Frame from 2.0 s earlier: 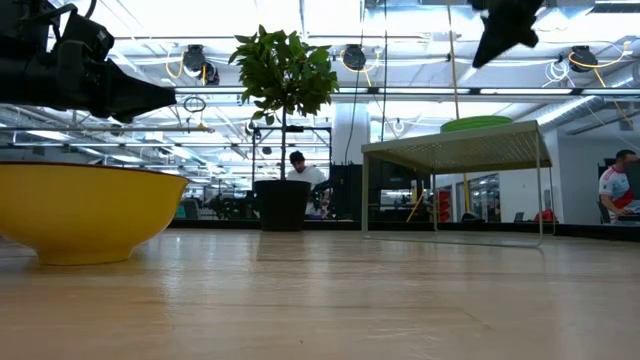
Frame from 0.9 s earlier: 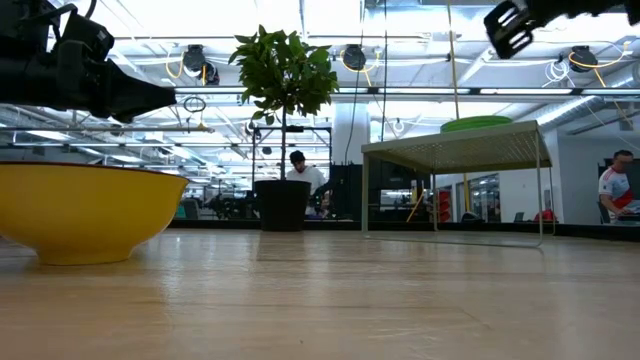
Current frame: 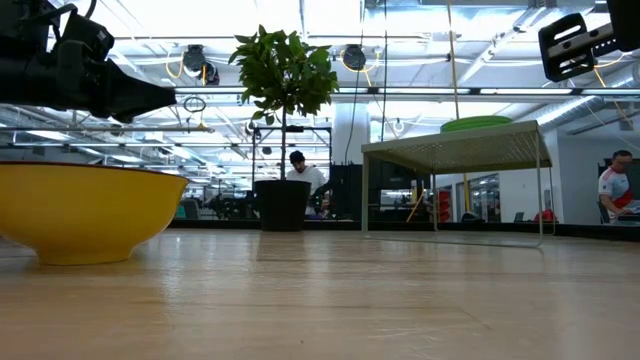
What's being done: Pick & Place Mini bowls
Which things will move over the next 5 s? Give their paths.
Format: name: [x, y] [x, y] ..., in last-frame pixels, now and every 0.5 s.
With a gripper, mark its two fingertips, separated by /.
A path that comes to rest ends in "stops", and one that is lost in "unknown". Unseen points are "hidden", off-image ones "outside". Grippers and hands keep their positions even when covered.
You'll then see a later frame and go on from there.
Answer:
yellow bowl with floral interior: hidden hidden hidden hidden hidden hidden hidden [207, 144] [258, 68] [293, 59] [317, 29]
robot's left gripper: [176, 98]/[174, 95] [176, 84]/[174, 80] [170, 84]/[165, 74] [100, 173]/[105, 167] [51, 200]/[64, 192] [44, 212]/[54, 209] [82, 208]/[83, 207] [153, 183]/[153, 183] [248, 43]/[248, 43] [271, 32]/[271, 32] outside
robot's right gripper: outside outside outside outside outside outside outside outside [511, 22]/[511, 22] [427, 39]/[424, 46] [358, 29]/[374, 28]

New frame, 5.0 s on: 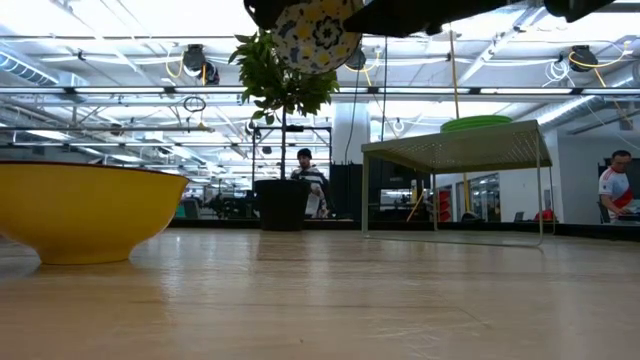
yellow bowl with floral interior: [317, 29] [319, 29] [328, 35] [361, 16] [421, 65] [431, 84] [442, 103] [448, 114] stops
robot's right gripper: [358, 29]/[374, 28] [356, 36]/[367, 38] [360, 37]/[360, 37] [381, 16]/[381, 16] [425, 64]/[425, 64] [459, 100]/[459, 100] [463, 112]/[463, 112] [457, 111]/[459, 114] [457, 113]/[459, 117] [428, 69]/[431, 77] outside

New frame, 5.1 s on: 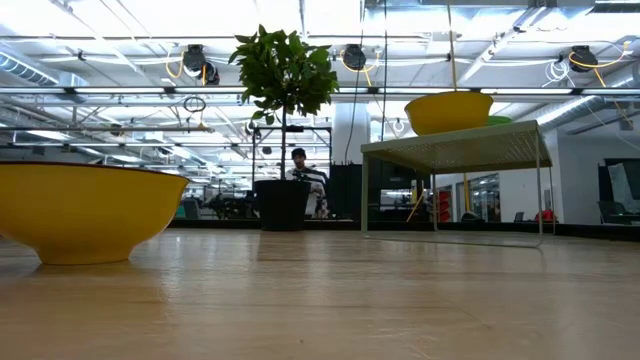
yellow bowl with floral interior: [76, 212] [76, 212] [76, 212] [75, 211] [71, 208] [80, 212] [93, 213] [91, 213] stops
robot's left gripper: outside [142, 104]/[143, 95] [65, 181]/[65, 166] [55, 199]/[54, 179] [70, 229]/[74, 225] [125, 213]/[139, 214] [49, 217]/[64, 216] [42, 216]/[53, 218] [63, 210]/[71, 208] [79, 207]/[85, 203] [68, 207]/[81, 205]

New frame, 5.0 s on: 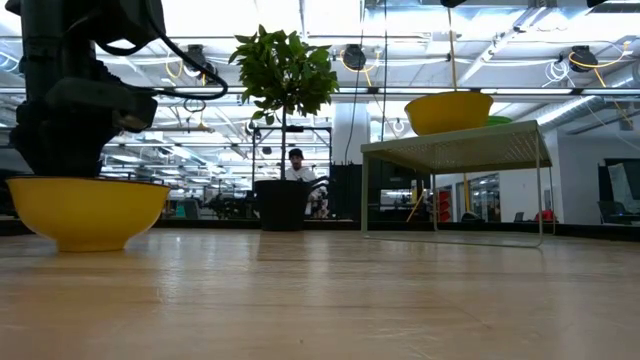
yellow bowl with floral interior: [88, 213] [88, 213] [88, 213] [87, 213] [101, 210] [182, 164] [282, 73] [321, 0] [328, 16] [336, 32] [341, 42]
robot's left gripper: [68, 207]/[81, 205] [64, 208]/[81, 205] [64, 207]/[79, 206] [59, 208]/[72, 206] [76, 204]/[76, 204] [163, 181]/[163, 181] [274, 22]/[274, 22] outside outside [315, 3]/[315, 3] [314, 5]/[314, 5]
robot's right gripper: outside outside outside outside outside outside outside outside [403, 15]/[410, 11] [378, 32]/[393, 32] [379, 38]/[388, 38]

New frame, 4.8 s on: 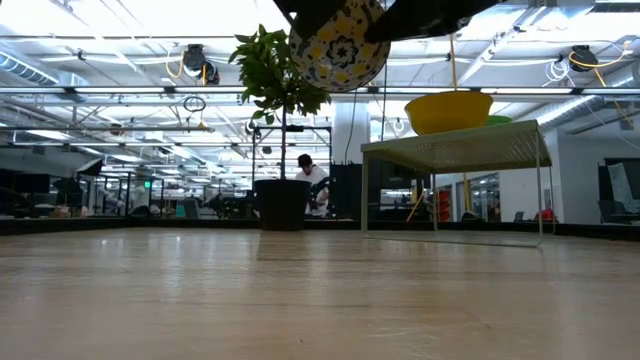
yellow bowl with floral interior: [340, 42] [343, 42] [344, 43] [349, 34] [361, 26] [392, 26] [414, 52] [436, 78] [454, 101] [451, 108] [451, 108]
robot's left gripper: [314, 4]/[314, 5] [318, 0]/[320, 2] outside outside outside outside outside stops
robot's right gripper: [376, 40]/[390, 41] [381, 42]/[383, 42] [380, 45]/[380, 45] [377, 51]/[377, 51] [379, 20]/[379, 20] [413, 37]/[413, 37] [450, 79]/[450, 79] [455, 83]/[455, 83] [461, 98]/[461, 98] [459, 110]/[459, 110] [465, 111]/[465, 111]

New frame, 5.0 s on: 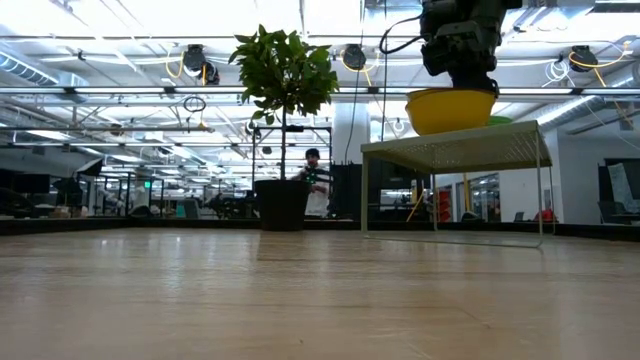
robot's left gripper: outside outside outside outside outside outside outside [273, 33]/[266, 14] outside outside outside
robot's right gripper: [465, 111]/[465, 111] [461, 111]/[463, 113] [455, 109]/[459, 114] [443, 105]/[447, 111] [430, 69]/[433, 77] outside/[417, 7] outside outside outside stops

